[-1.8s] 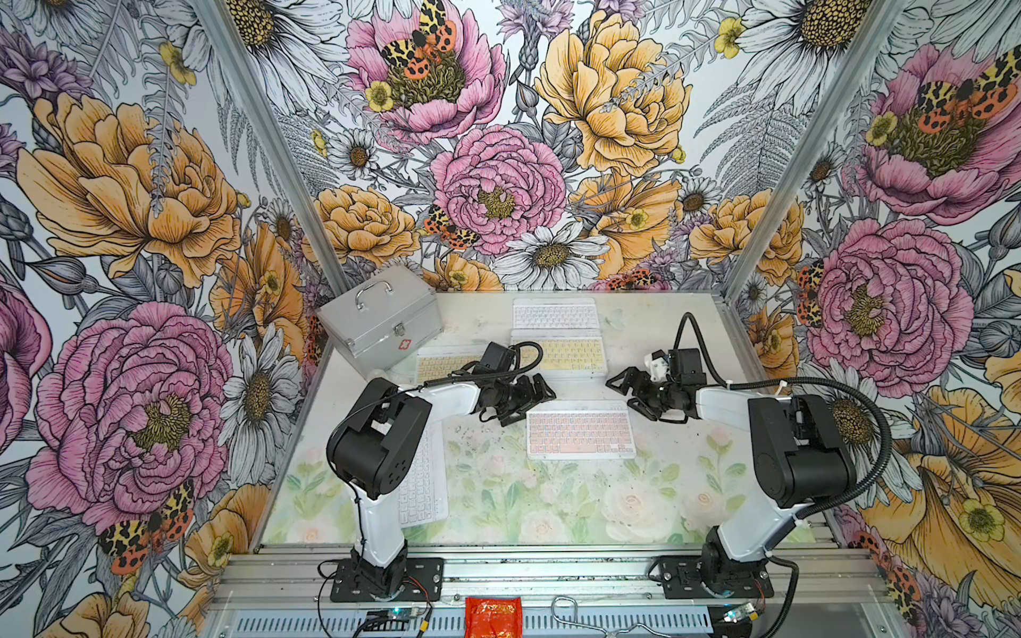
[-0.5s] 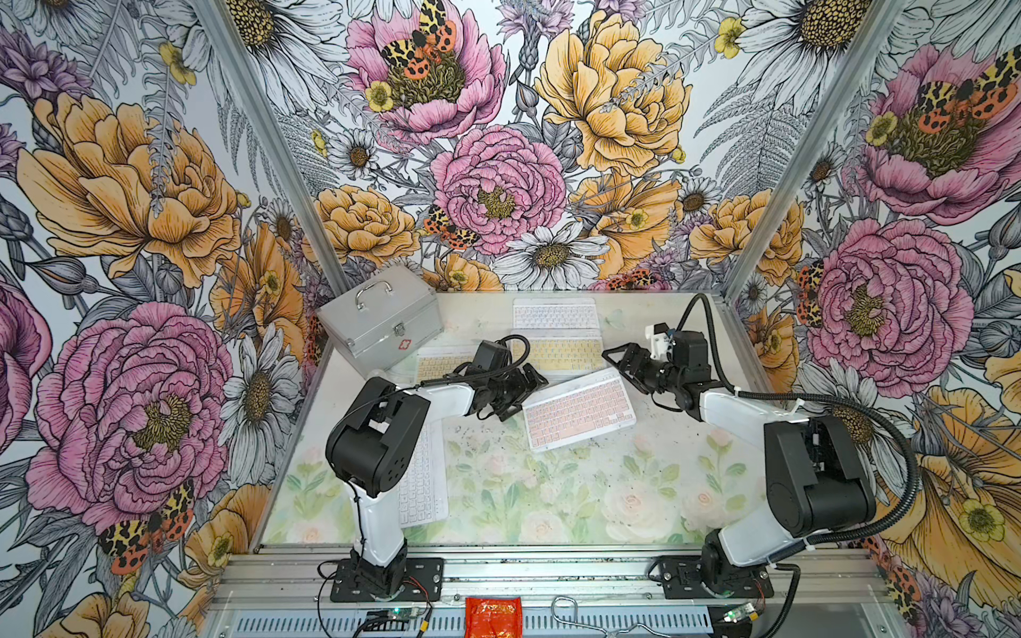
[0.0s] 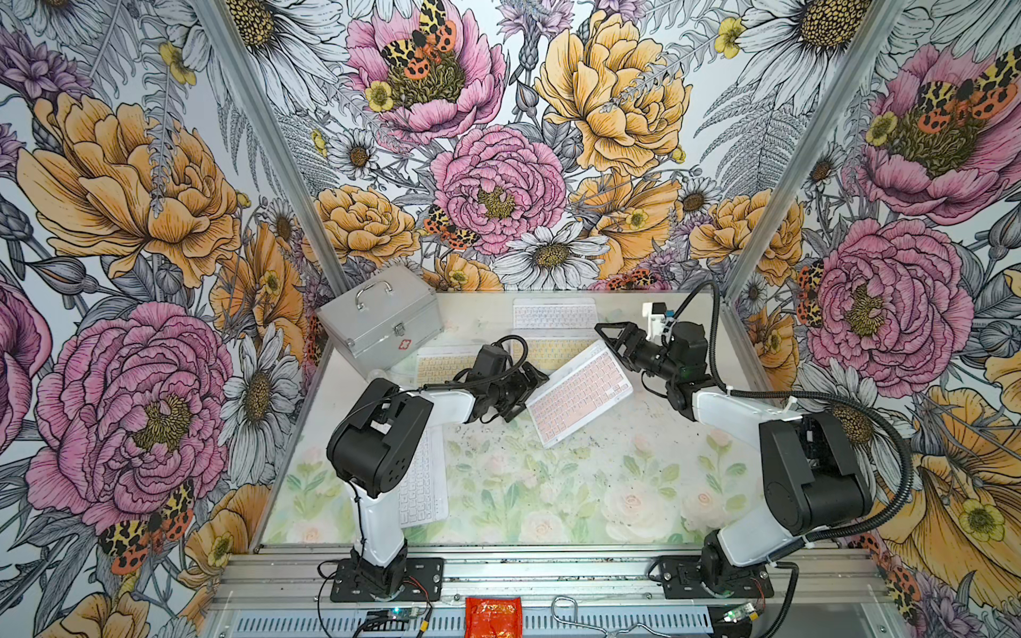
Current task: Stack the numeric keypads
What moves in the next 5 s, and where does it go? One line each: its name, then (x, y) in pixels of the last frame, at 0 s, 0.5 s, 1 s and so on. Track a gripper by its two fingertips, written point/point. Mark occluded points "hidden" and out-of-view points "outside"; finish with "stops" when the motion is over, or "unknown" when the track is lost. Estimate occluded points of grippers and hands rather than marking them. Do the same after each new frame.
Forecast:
pink keyboard: (577, 394) (576, 404) (577, 410) (575, 409) (575, 413) (576, 419) (576, 417) (571, 407) (566, 399) stops
robot's left gripper: (528, 405)/(549, 379) (539, 405)/(560, 380) (542, 402)/(563, 376) (543, 401)/(563, 376) (543, 404)/(563, 379) (543, 406)/(563, 380) (538, 403)/(557, 377) (526, 401)/(540, 372) (545, 427)/(547, 391) (560, 439)/(555, 407) (562, 420)/(559, 410)
robot's right gripper: (596, 327)/(605, 341) (590, 329)/(595, 347) (594, 346)/(603, 365) (592, 349)/(601, 369) (589, 364)/(599, 379) (585, 373)/(593, 387) (584, 371)/(592, 385) (579, 359)/(586, 373) (579, 352)/(587, 366) stops

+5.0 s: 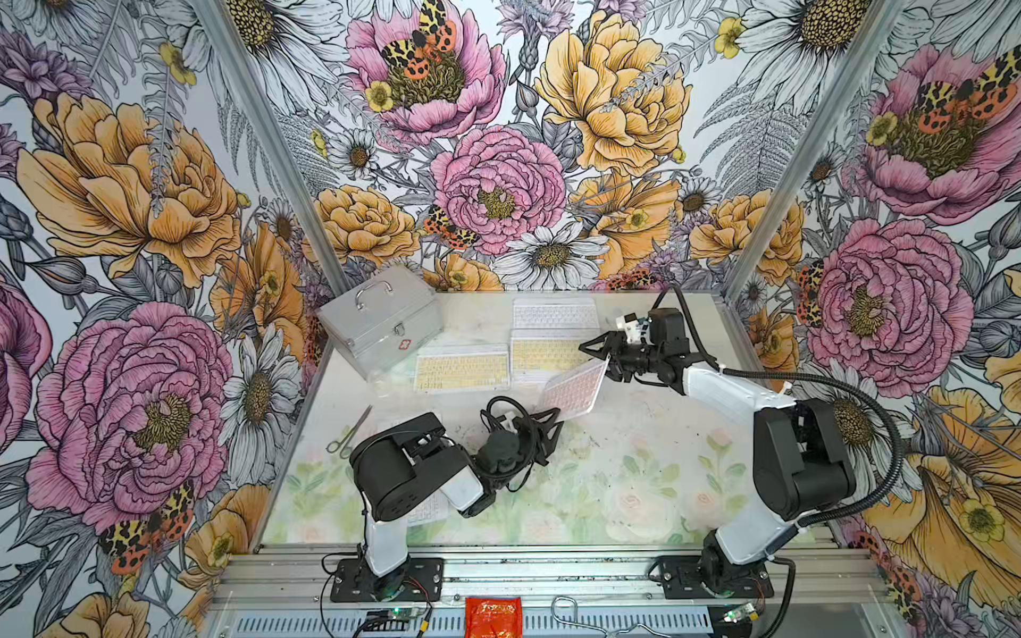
pink keyboard: (568, 394) (562, 389) (560, 396) (528, 305) (525, 322) (527, 308) (533, 311) (544, 321) (552, 332) (552, 340) (554, 341)
robot's left gripper: (562, 420)/(559, 410) (556, 407)/(555, 403) (548, 407)/(547, 405) (521, 323)/(520, 321) (521, 332)/(521, 330) (527, 322)/(528, 321) (530, 320)/(530, 318) (529, 347)/(538, 319) (494, 364)/(509, 336) (500, 357)/(517, 330) (503, 355)/(520, 329)
robot's right gripper: (579, 348)/(587, 362) (587, 350)/(595, 364) (605, 341)/(614, 359) (608, 323)/(617, 349) (579, 310)/(584, 327) (575, 322)/(579, 335) (573, 329)/(574, 331) (585, 327)/(586, 329) (588, 342)/(589, 343) (593, 349)/(593, 351) (596, 351)/(596, 352)

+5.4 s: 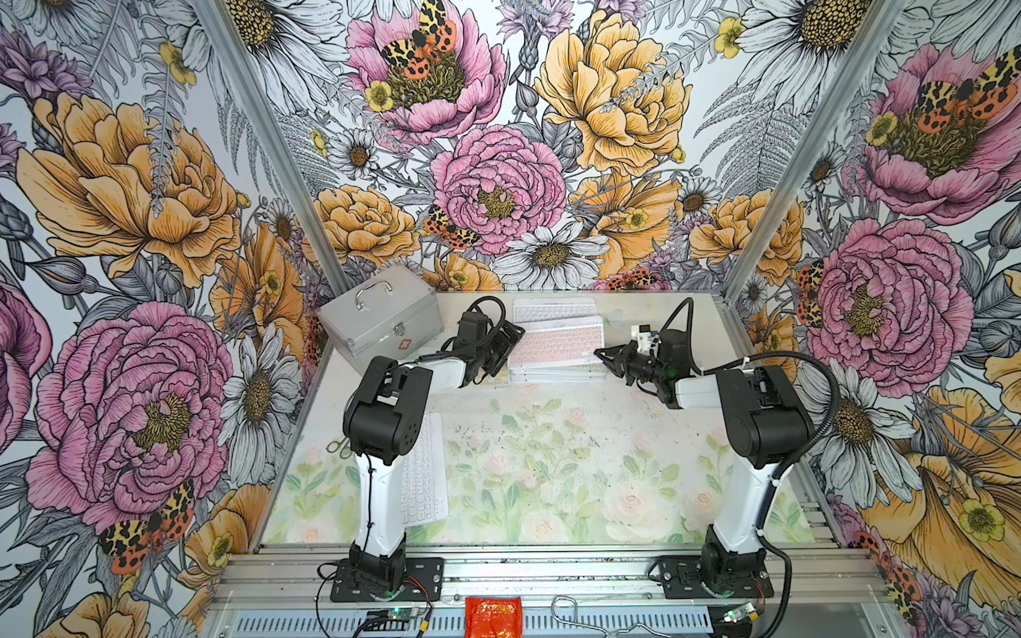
robot's left gripper: (506, 356)/(523, 330) (506, 357)/(524, 331) (507, 357)/(525, 331) (508, 351)/(526, 326) (510, 349)/(530, 324) (510, 350)/(530, 325) (510, 350)/(529, 325) (499, 355)/(522, 331) (487, 373)/(513, 351) stops
robot's right gripper: (597, 351)/(598, 353) (599, 357)/(602, 365) (598, 357)/(603, 367) (597, 355)/(603, 366) (595, 356)/(602, 366) (595, 355)/(603, 367) (598, 359)/(608, 371) (601, 356)/(619, 369) (599, 378)/(631, 384) stops

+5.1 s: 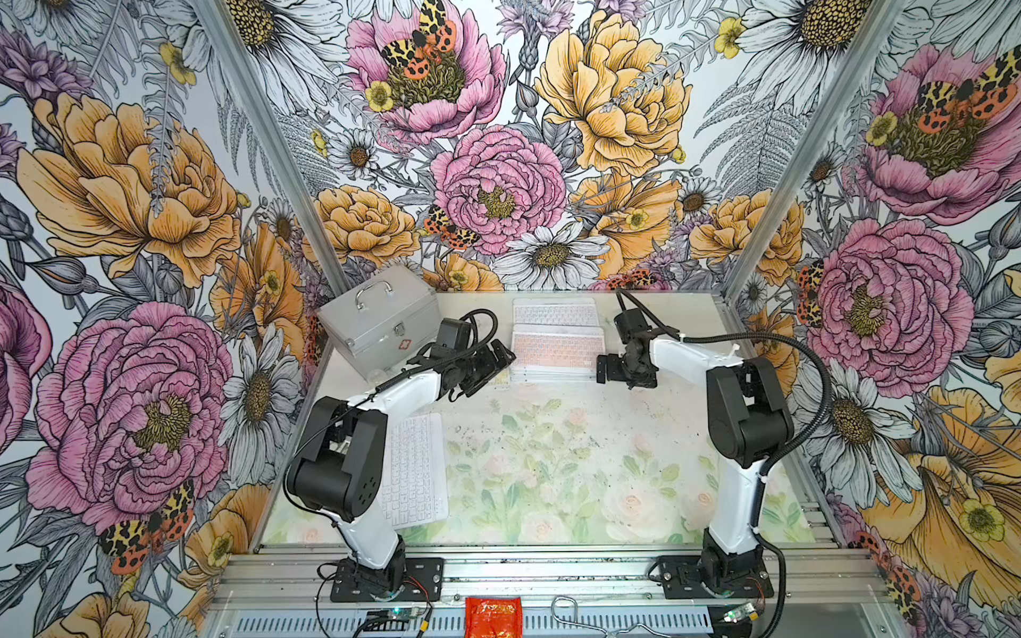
white keyboard: (410, 471) (410, 471) (410, 471) (410, 471) (430, 463) (480, 446) (508, 440) (515, 440) (570, 423) (576, 410) (576, 411)
robot's left gripper: (488, 379)/(515, 357) (453, 399)/(485, 377) (424, 460)/(460, 436) (432, 461)/(469, 439) (448, 456)/(486, 438) (518, 432)/(550, 411) (463, 425)/(493, 400) (487, 460)/(524, 445) (559, 449)/(594, 433) (534, 429)/(565, 409) (520, 410)/(549, 390)
robot's right gripper: (600, 379)/(636, 382) (560, 390)/(595, 388) (544, 407)/(578, 402) (547, 402)/(582, 399) (562, 397)/(597, 397) (584, 388)/(618, 393) (590, 392)/(624, 398) (588, 396)/(622, 401) (608, 391)/(640, 405) (619, 376)/(644, 397) (606, 361)/(626, 382)

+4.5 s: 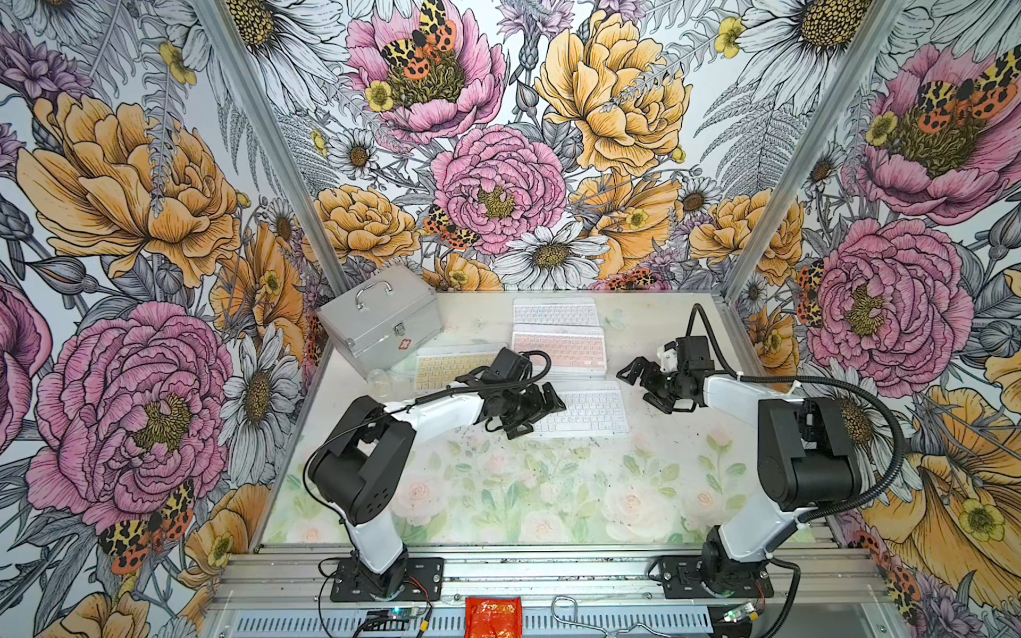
robot's left gripper: (534, 429)/(565, 409) (520, 410)/(549, 390) (523, 406)/(551, 386) (524, 404)/(552, 385) (523, 404)/(552, 385) stops
robot's right gripper: (619, 376)/(644, 397) (606, 361)/(626, 382) (601, 357)/(619, 378) (603, 362)/(623, 382) (600, 365)/(620, 384) (599, 367)/(620, 387) (597, 370)/(619, 388) (601, 354)/(617, 373) (600, 330)/(609, 350) (607, 324)/(610, 347) (611, 329)/(614, 352)

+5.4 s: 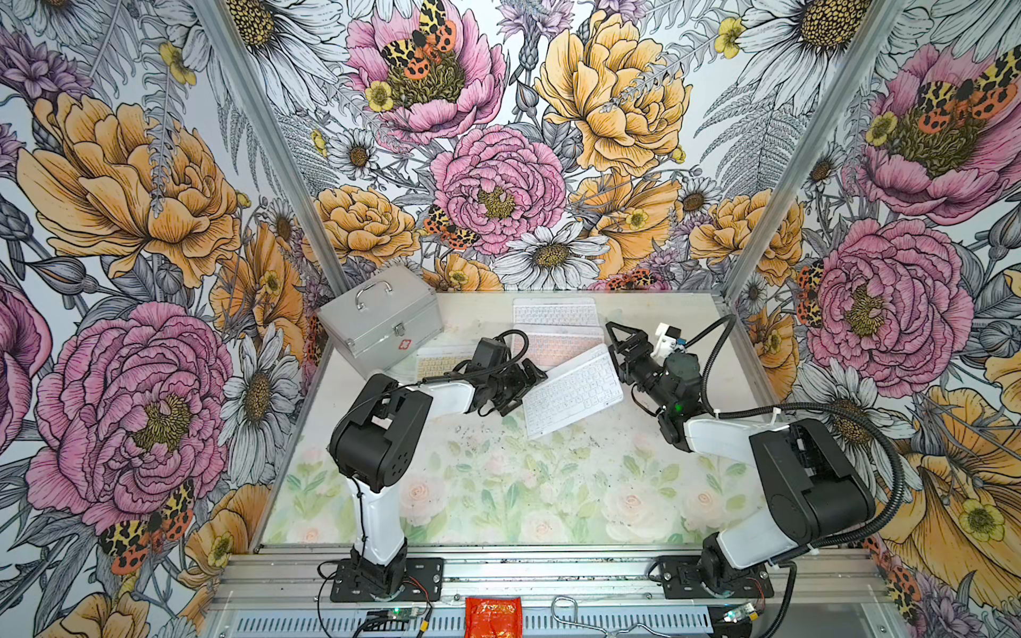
white keyboard: (571, 391) (568, 389) (563, 388) (565, 393) (568, 397) (568, 392) (563, 346) (559, 337) (557, 339) (557, 342) (557, 348)
robot's left gripper: (524, 401)/(548, 378) (524, 401)/(548, 378) (527, 403)/(550, 380) (527, 404)/(550, 381) (527, 405)/(550, 382) (524, 406)/(547, 382) (509, 347)/(532, 322) (508, 348)/(532, 326) stops
robot's right gripper: (608, 324)/(609, 347) (606, 321)/(604, 342) (597, 327)/(594, 350) (595, 347)/(600, 365) (599, 364)/(604, 370) (601, 368)/(602, 369) (604, 316)/(604, 317) (596, 309)/(597, 310) (593, 317)/(593, 318) (593, 318)/(594, 320) (595, 325)/(600, 332)

